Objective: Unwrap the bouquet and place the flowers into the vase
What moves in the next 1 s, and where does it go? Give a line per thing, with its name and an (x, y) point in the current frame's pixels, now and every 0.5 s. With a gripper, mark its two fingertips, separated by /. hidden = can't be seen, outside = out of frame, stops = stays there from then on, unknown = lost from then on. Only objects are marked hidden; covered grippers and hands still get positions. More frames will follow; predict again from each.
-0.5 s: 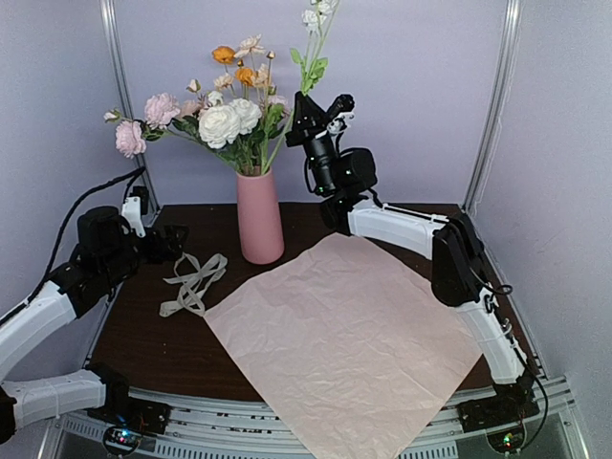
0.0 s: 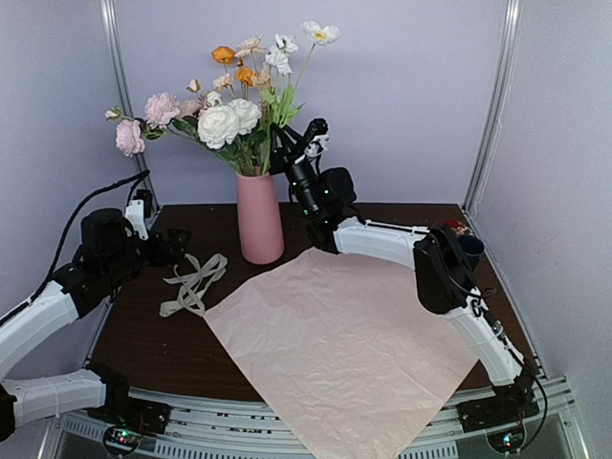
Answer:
white flower stem with green leaves: (290, 86) (292, 107) (295, 113)
robot's left gripper: (159, 234)/(190, 234) (158, 232)/(189, 231) (149, 236)/(179, 226)
robot's right gripper: (275, 125)/(282, 124) (266, 157)/(299, 152) (339, 177)/(374, 182)

